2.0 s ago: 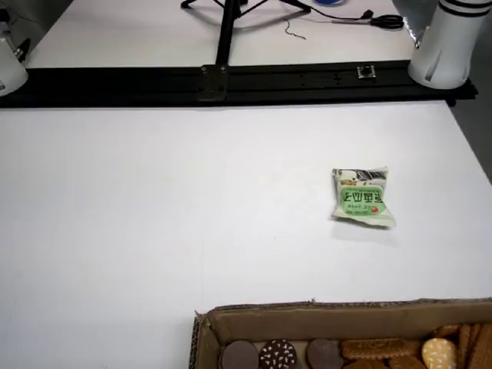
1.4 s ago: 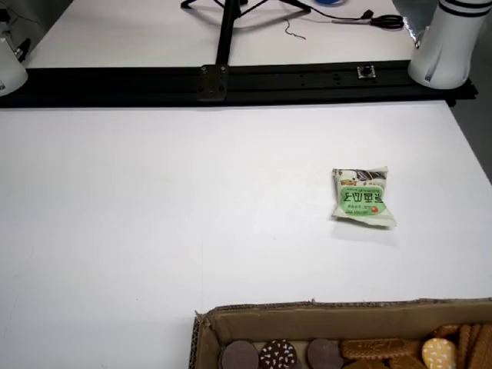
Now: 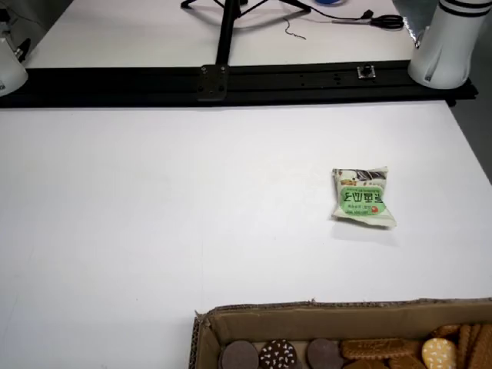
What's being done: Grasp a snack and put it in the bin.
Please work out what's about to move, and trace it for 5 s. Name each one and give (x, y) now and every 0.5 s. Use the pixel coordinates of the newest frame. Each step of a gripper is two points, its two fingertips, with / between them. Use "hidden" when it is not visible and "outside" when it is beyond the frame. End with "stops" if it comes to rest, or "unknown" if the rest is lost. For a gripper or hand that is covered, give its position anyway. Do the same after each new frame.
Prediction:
red two-finger gripper: outside outside outside outside outside (247, 17)/(250, 20) (251, 52)/(253, 55) (249, 98)/(249, 102) (267, 133)/(268, 136) (297, 140)/(317, 148) (322, 139)/(354, 153)

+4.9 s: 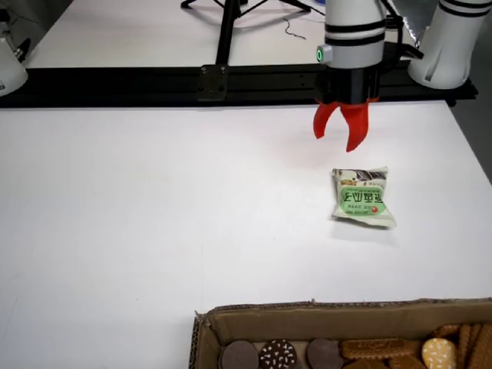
green and white snack packet: (361, 197) (361, 197) (361, 197) (361, 197) (361, 197) (365, 199) (370, 202) (368, 198) (365, 193) (361, 188) (388, 176)
red two-finger gripper: (319, 138)/(350, 151) (334, 142)/(373, 160) (346, 150)/(394, 172) (333, 159)/(385, 186) (331, 166)/(385, 194) (337, 180)/(385, 203) (343, 198)/(381, 216) (343, 198)/(376, 213) (341, 192)/(371, 206) (339, 187)/(367, 199) (361, 170)/(400, 185)

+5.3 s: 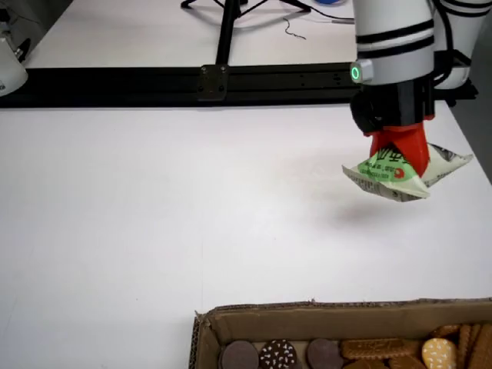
green and white snack packet: (404, 169) (409, 230) (414, 285) (360, 334) (315, 358) (309, 359) stops
red two-finger gripper: (374, 161)/(421, 177) (372, 219)/(425, 244) (370, 273)/(428, 308) (361, 291)/(416, 329) (368, 306)/(397, 331) (347, 291)/(353, 302) (293, 211)/(294, 216) (253, 110)/(254, 113) (242, 58)/(243, 60) (243, 35)/(244, 37) (245, 12)/(245, 14)

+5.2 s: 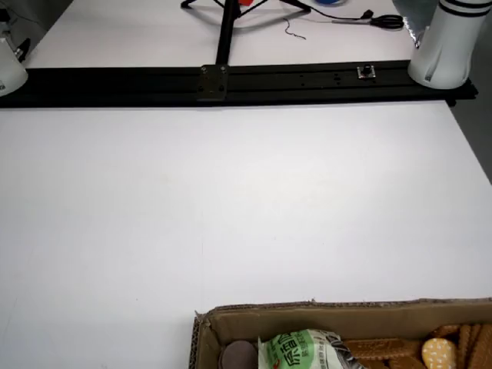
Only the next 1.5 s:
red two-finger gripper: (245, 3)/(246, 5) (259, 7)/(260, 8) (273, 10)/(273, 12) (284, 13)/(284, 15)

